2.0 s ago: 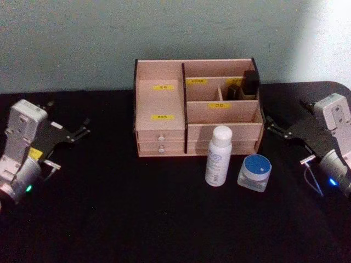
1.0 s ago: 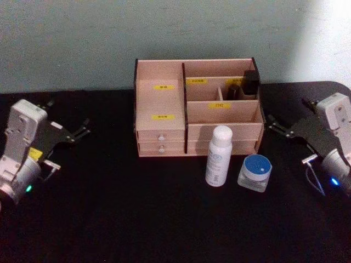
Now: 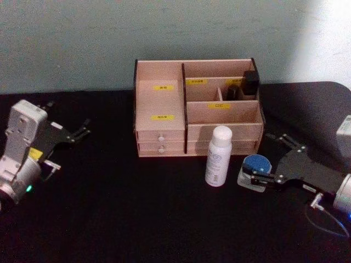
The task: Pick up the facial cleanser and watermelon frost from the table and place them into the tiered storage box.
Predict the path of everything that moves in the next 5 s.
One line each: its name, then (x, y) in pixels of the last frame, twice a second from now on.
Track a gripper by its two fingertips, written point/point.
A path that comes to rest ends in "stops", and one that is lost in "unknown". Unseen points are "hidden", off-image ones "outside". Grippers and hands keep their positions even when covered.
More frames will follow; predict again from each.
white bottle: (219, 157) (219, 157) (219, 157) (219, 157) (219, 157) (218, 157) (218, 157) (219, 121) (221, 88) (220, 71) (217, 70)
robot's right gripper: (244, 165)/(267, 137) (226, 175)/(245, 147) (215, 169)/(233, 143) (208, 161)/(227, 136) (209, 160)/(226, 137) (211, 156)/(223, 141) (211, 156)/(223, 141) (213, 126)/(224, 111) (215, 83)/(229, 69) (213, 67)/(228, 54) (209, 62)/(223, 50)

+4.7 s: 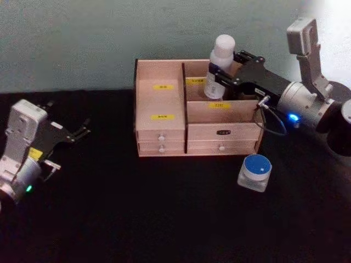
white bottle: (219, 67) (215, 71) (211, 75) (207, 79) (207, 83) stops
robot's right gripper: (212, 65)/(227, 52) (206, 63)/(220, 51) (201, 68)/(215, 58) (201, 77)/(214, 66) (201, 76)/(214, 66) (197, 80)/(219, 63) (204, 73)/(227, 55) (238, 98)/(262, 79) (250, 149)/(274, 130) (250, 166)/(273, 148) (248, 175)/(270, 156)

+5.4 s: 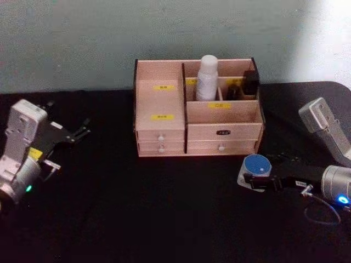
clear jar with blue lid: (254, 173) (254, 173) (254, 173) (253, 174) (244, 168) (218, 147) (186, 118) (169, 105) (166, 102) stops
robot's right gripper: (247, 176)/(269, 157) (246, 176)/(268, 157) (248, 174)/(266, 158) (249, 173)/(265, 159) (244, 169)/(259, 155) (215, 147)/(228, 130) (183, 119)/(197, 101) (166, 105)/(179, 89) (162, 102)/(175, 87) (159, 101)/(172, 86) (159, 101)/(172, 86)

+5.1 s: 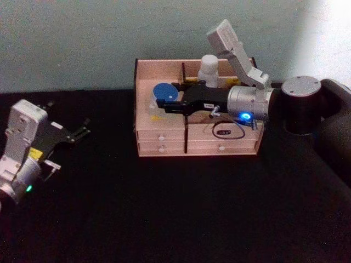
robot's right gripper: (159, 101)/(172, 86) (157, 104)/(175, 83) (163, 91)/(183, 69) (208, 110)/(229, 88) (289, 100)/(322, 85) (296, 130)/(330, 118) (291, 139)/(324, 127) stops

